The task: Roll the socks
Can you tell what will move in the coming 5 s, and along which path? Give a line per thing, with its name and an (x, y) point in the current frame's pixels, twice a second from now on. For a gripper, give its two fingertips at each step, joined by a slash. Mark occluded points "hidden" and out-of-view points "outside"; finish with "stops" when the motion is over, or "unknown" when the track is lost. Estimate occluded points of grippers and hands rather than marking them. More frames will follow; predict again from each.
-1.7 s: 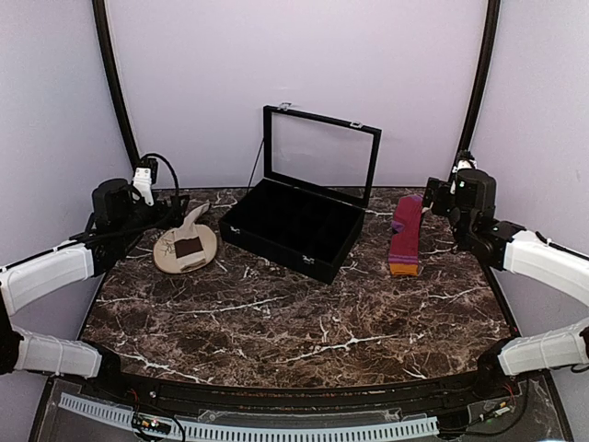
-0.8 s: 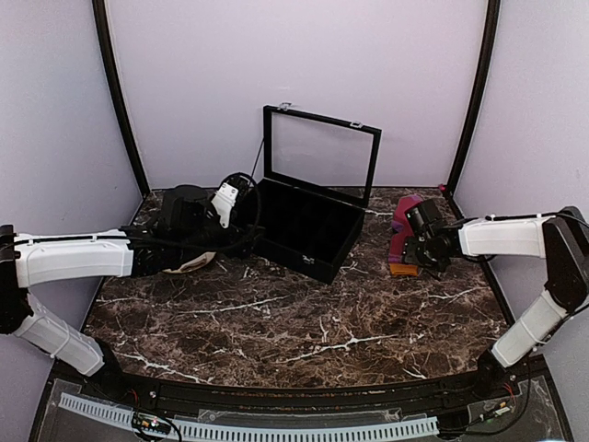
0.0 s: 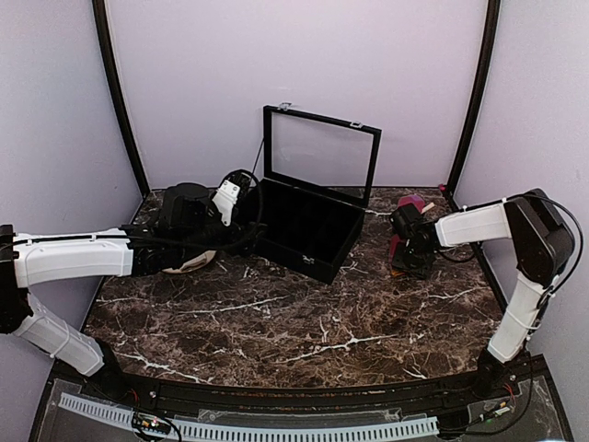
magenta sock with orange cuff: (405, 236) (403, 237) (398, 246) (382, 284) (368, 332) (366, 350) (366, 347) (366, 338) (365, 331) stops
robot's left gripper: (238, 212)/(266, 228) (235, 209)/(264, 225) (232, 203)/(262, 218) (237, 207)/(266, 222) (289, 256)/(314, 279) (336, 306)/(358, 333) (336, 318)/(355, 344) (336, 309)/(355, 331) (340, 313)/(358, 334) (322, 310)/(343, 330) (313, 303)/(336, 323)
robot's right gripper: (400, 266)/(414, 270) (402, 272)/(403, 272) (397, 262)/(398, 263) (377, 316)/(378, 316) (374, 375)/(376, 374) (383, 387)/(387, 387) (380, 370)/(384, 371) (381, 348)/(386, 350) (385, 332)/(391, 335) (379, 321)/(386, 324) (375, 313)/(385, 318)

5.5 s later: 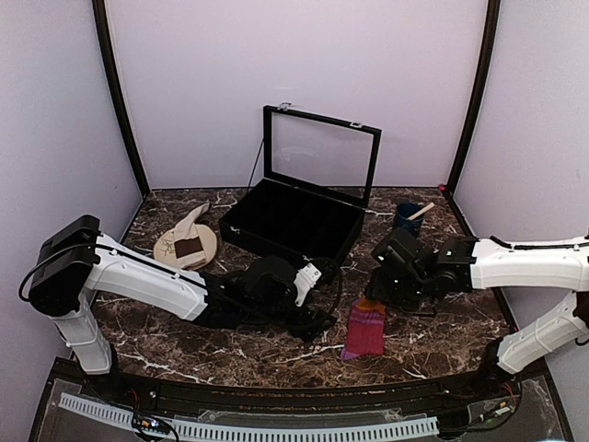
magenta sock with orange cuff: (365, 328) (364, 327) (363, 327) (344, 330) (291, 327) (272, 318) (275, 313) stops
robot's left gripper: (314, 299)/(335, 321) (320, 308)/(337, 333) (323, 309)/(340, 333) (293, 305)/(314, 326) (250, 297)/(276, 313) (219, 296)/(247, 310) (230, 304)/(254, 324) (262, 306)/(279, 335) (260, 312)/(272, 343) (260, 319)/(270, 349) (265, 325)/(271, 342)
robot's right gripper: (366, 290)/(387, 298) (372, 281)/(399, 287) (378, 308)/(384, 308) (348, 333)/(354, 332) (287, 331)/(293, 330) (268, 315)/(278, 313) (266, 292)/(286, 285) (323, 293)/(344, 286) (337, 287)/(358, 280) stops

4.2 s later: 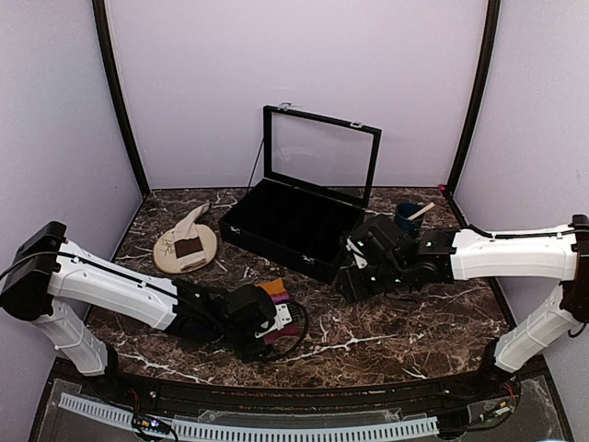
magenta sock with orange cuff: (277, 312) (278, 312) (280, 312) (284, 313) (282, 319) (284, 327) (280, 329) (279, 330) (277, 332) (274, 333) (271, 333)
robot's left gripper: (260, 316)/(272, 348) (261, 321)/(271, 347) (269, 331)/(271, 337) (281, 337)/(282, 340) (277, 350)/(279, 351) (277, 356)/(278, 357) (271, 358)/(273, 359) (271, 356)/(272, 357) (269, 360)/(271, 360) stops
robot's right gripper: (337, 287)/(358, 280) (339, 285)/(359, 278) (341, 283)/(361, 276) (347, 293)/(366, 285) (343, 306)/(360, 295) (328, 335)/(340, 317) (314, 361)/(320, 340) (294, 360)/(297, 338) (288, 363)/(290, 343) (286, 361)/(287, 347) (285, 354)/(285, 353)

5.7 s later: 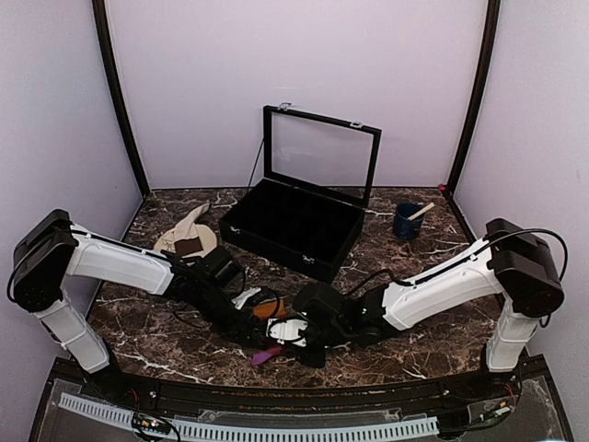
robot's left gripper: (254, 345)/(266, 347) (241, 322)/(254, 324) (233, 315)/(245, 317) (236, 317)/(245, 319) (255, 333)/(261, 337) (251, 341)/(262, 350) (249, 340)/(260, 350) (248, 339)/(259, 350) (251, 336)/(261, 346) (253, 338)/(262, 346) (256, 338)/(265, 345)
robot's right gripper: (282, 352)/(282, 352) (277, 349)/(277, 349) (274, 346)/(275, 345) (274, 343)/(275, 342) (278, 345)/(278, 345) (279, 343)/(280, 343) (279, 344)/(280, 344) (279, 344)/(280, 344) (280, 345)/(280, 345) (279, 344)/(282, 343) (279, 339)/(284, 337)

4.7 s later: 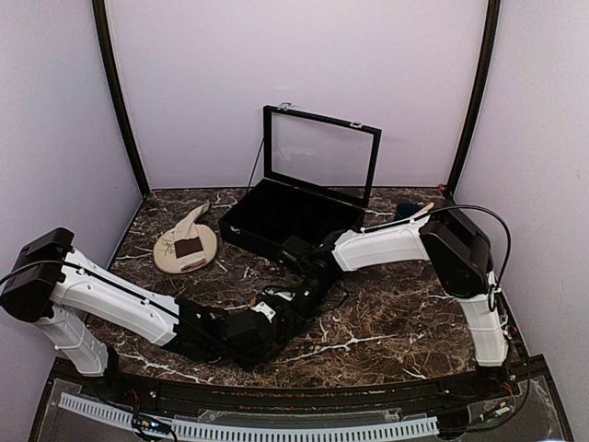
robot's left gripper: (254, 339)/(263, 346) (254, 340)/(263, 347) (254, 339)/(263, 345) (249, 340)/(259, 345) (249, 339)/(258, 343) (246, 334)/(254, 338) stops
robot's right gripper: (279, 343)/(283, 341) (279, 336)/(284, 334) (283, 330)/(288, 328) (289, 324)/(295, 322) (302, 319)/(307, 313) (292, 342)/(296, 331) (278, 348)/(280, 336) (273, 347)/(274, 334) (277, 339)/(278, 327) (276, 335)/(277, 323) (275, 335)/(276, 322)

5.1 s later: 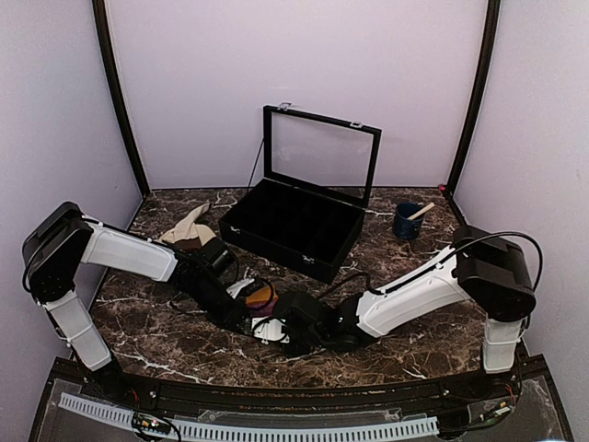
robot's right gripper: (275, 334)/(276, 322) (278, 332)/(279, 320) (277, 370)/(279, 331) (280, 370)/(283, 336) (285, 343)/(288, 328) (284, 342)/(287, 326) (279, 337)/(283, 317) (276, 345)/(278, 327) (277, 345)/(278, 330) (278, 340)/(279, 333) (277, 334)/(277, 332)

